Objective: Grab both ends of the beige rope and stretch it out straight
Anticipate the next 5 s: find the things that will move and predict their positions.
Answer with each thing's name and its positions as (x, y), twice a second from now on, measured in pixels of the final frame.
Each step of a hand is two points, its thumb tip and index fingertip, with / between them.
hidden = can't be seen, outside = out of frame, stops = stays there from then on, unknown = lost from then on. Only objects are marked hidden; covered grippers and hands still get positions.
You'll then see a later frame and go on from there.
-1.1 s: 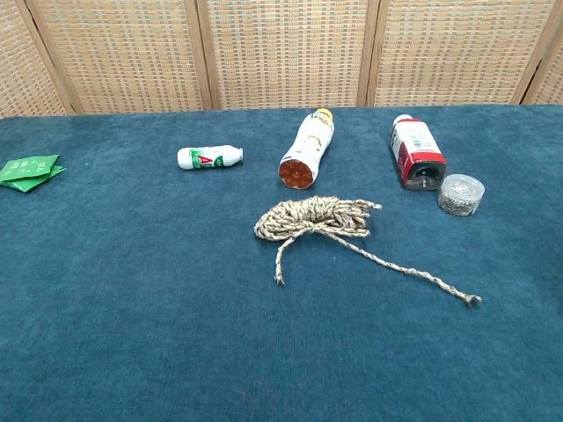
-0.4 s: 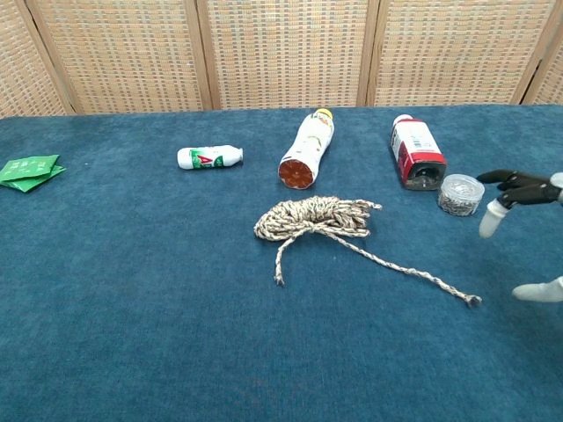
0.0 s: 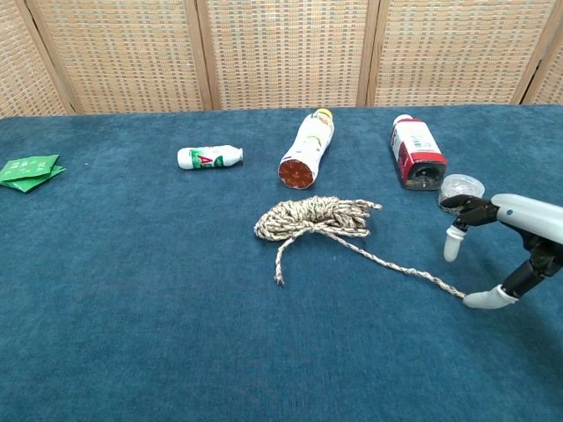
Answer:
left robot hand: outside outside outside outside outside outside outside (108, 219)/(173, 132) (209, 238)/(252, 209) (258, 262)/(286, 251) (263, 273)/(290, 265)
right robot hand: (465, 301)/(449, 258) (449, 300)/(438, 272) (459, 302)/(450, 276) (461, 304)/(457, 284) (459, 297)/(459, 288) (460, 294)/(458, 288) (460, 276)/(459, 270) (465, 268)/(463, 262) (465, 263)/(464, 257) stops

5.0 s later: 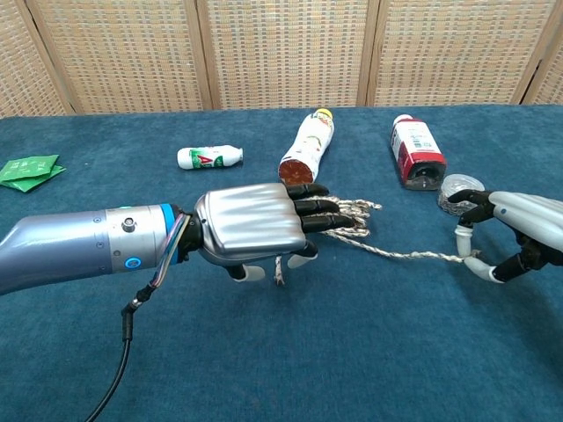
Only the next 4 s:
beige braided rope: (320, 222) (320, 222) (320, 222) (320, 222) (320, 222) (320, 221) (319, 219) (319, 215) (297, 219)
left robot hand: (263, 273)/(290, 265) (268, 279)/(296, 270) (272, 279)/(294, 272) (273, 280)/(289, 275) (276, 279)/(285, 276) (267, 266)/(274, 263) (215, 233)/(221, 230) (140, 192)/(145, 188) (77, 178)/(82, 174)
right robot hand: (466, 260)/(464, 255) (467, 258)/(465, 252) (468, 258)/(466, 252) (468, 258)/(466, 252) (468, 258)/(466, 253) (467, 257)/(465, 252) (491, 237)/(489, 232) (532, 207)/(530, 201) (558, 196)/(557, 189)

